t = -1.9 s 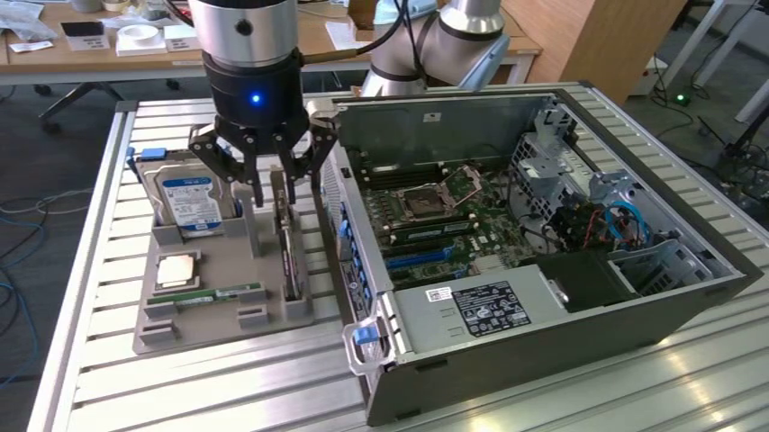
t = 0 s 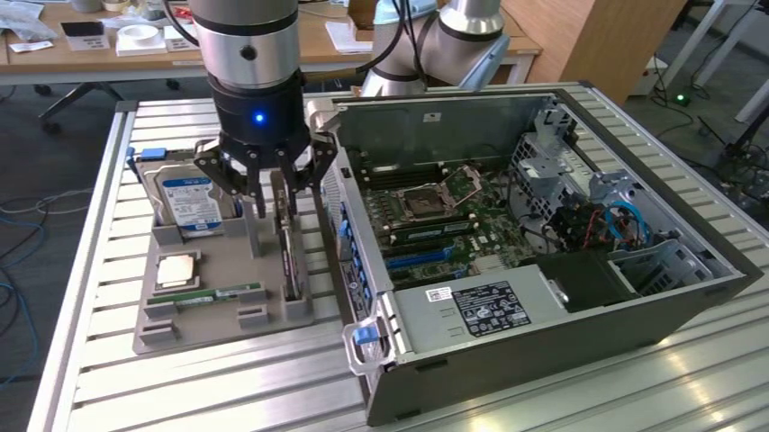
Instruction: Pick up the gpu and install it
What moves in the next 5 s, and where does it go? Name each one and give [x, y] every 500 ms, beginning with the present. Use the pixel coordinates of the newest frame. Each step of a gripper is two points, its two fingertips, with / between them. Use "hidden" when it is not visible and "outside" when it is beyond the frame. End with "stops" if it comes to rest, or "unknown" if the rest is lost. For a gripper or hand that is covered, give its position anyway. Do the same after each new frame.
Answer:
gripper: [293, 210]/[265, 213] [293, 211]/[265, 213] [295, 211]/[267, 214] [296, 213]/[269, 216] [297, 215]/[270, 218] [298, 218]/[271, 221] [298, 221]/[271, 224] [298, 224]/[272, 227] [299, 228]/[272, 231] stops

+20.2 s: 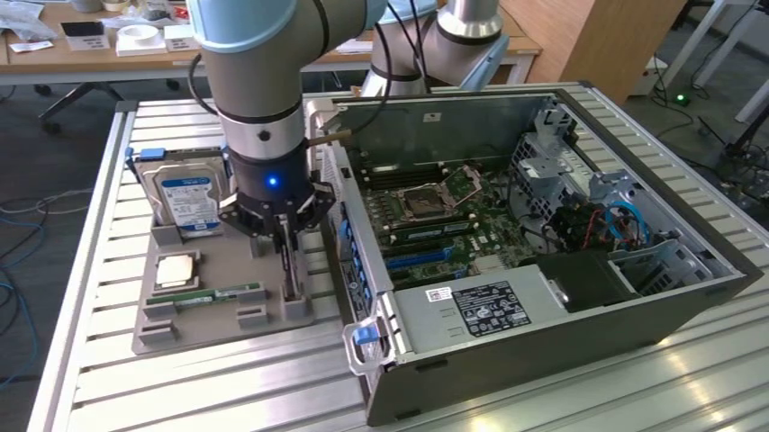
graphics card: [286, 238] [285, 234] [285, 230] [284, 226] [283, 222] [282, 217] [282, 213] [281, 208] [280, 203] [279, 195] [278, 186]
gripper: [293, 245]/[281, 246] [293, 241]/[280, 243] [292, 236]/[280, 238] [292, 232]/[279, 234] [291, 228]/[278, 229] [291, 222]/[278, 224] [290, 218]/[277, 220] [290, 212]/[276, 214] [289, 207]/[275, 208] [288, 199]/[274, 201] [287, 191]/[273, 192]

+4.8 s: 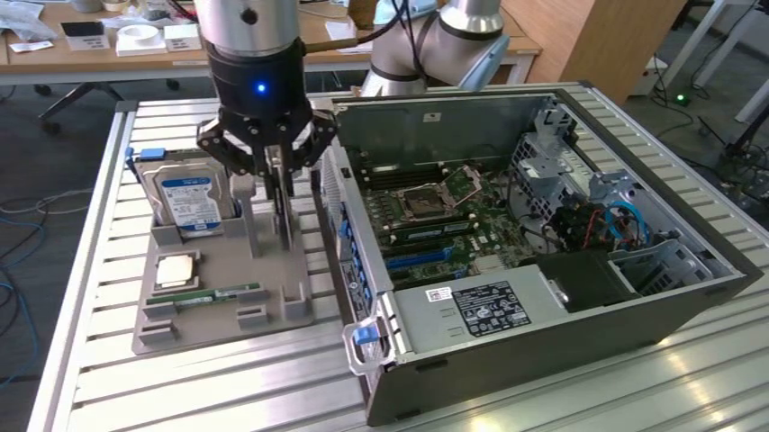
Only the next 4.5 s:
graphics card: [279, 190] [278, 181] [277, 172] [275, 162] [274, 153] [273, 146] [273, 142] [273, 141] [276, 140] [281, 139]
gripper: [288, 194]/[274, 196] [287, 185]/[272, 187] [286, 174]/[271, 176] [285, 165]/[270, 166] [284, 156]/[268, 157] [283, 149]/[267, 151] [283, 146]/[267, 147] [283, 145]/[267, 146] [284, 145]/[268, 146] [289, 144]/[273, 146]

